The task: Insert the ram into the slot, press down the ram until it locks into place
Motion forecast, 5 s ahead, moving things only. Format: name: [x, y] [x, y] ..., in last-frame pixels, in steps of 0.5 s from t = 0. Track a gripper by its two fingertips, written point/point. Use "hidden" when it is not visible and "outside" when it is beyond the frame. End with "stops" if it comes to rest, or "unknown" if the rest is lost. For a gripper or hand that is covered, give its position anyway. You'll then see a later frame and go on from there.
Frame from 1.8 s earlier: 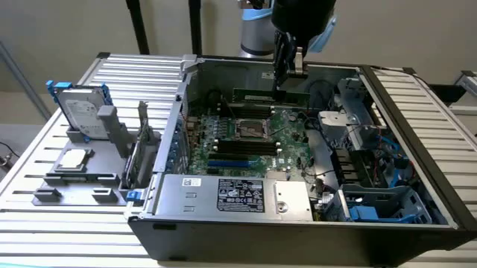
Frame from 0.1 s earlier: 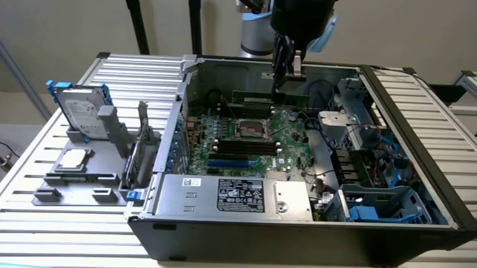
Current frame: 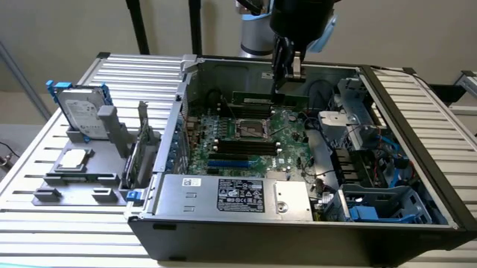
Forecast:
green RAM stick: [270, 100] [266, 104] [262, 107] [259, 110] [258, 112] [256, 116] [254, 119] [252, 122] [251, 124] [250, 127] [250, 129]
gripper: [275, 97]/[276, 99] [271, 101]/[272, 102] [265, 104]/[266, 105] [264, 107]/[264, 108] [263, 110]/[263, 111] [261, 113]/[261, 114] [258, 116]/[258, 117] [256, 119]/[257, 120] [255, 122]/[255, 123] [254, 125]/[254, 126] [254, 128]/[254, 129]

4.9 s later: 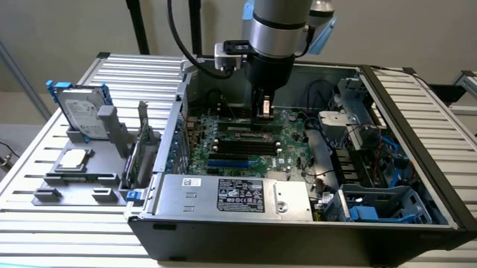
green RAM stick: [250, 129] [249, 132] [249, 135] [248, 138] [248, 140] [248, 142] stops
gripper: [254, 127]/[254, 128] [253, 130]/[253, 131] [253, 133]/[253, 134] [252, 136]/[252, 137] [252, 139]/[252, 140] [252, 140]/[252, 141] stops

